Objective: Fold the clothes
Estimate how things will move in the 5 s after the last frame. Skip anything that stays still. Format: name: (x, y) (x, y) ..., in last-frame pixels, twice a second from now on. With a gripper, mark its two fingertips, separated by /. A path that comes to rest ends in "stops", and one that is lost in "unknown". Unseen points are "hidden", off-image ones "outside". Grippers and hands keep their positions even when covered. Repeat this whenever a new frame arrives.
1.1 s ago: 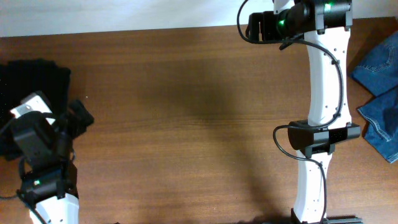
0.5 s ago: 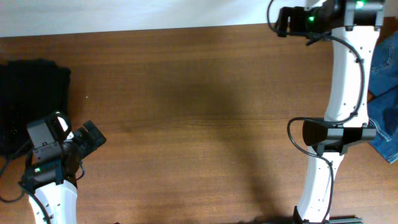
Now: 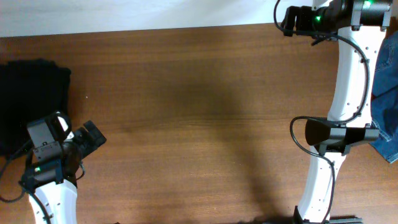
robot's left gripper: (69, 150)/(97, 130) (69, 150)/(97, 130) (69, 150)/(97, 130) (69, 150)/(97, 131) (69, 150)/(97, 130) (69, 150)/(97, 130) (69, 150)/(97, 130) (69, 150)/(97, 130) (69, 150)/(97, 130) (69, 150)/(97, 130) (48, 143)/(80, 123)
robot's right gripper: (282, 27)/(313, 31) (283, 35)/(315, 36) (318, 17)/(365, 16) (328, 58)/(377, 60) (311, 108)/(350, 114) (297, 129)/(331, 133) (286, 132)/(317, 134) stops

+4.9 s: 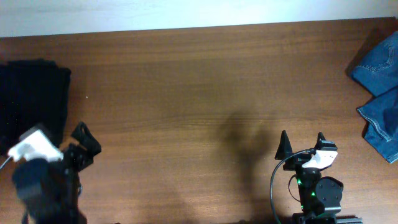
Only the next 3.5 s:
robot's left gripper: (53, 145)/(84, 124) (69, 144)/(99, 129) (72, 152)/(101, 138) (78, 155)/(105, 140) stops

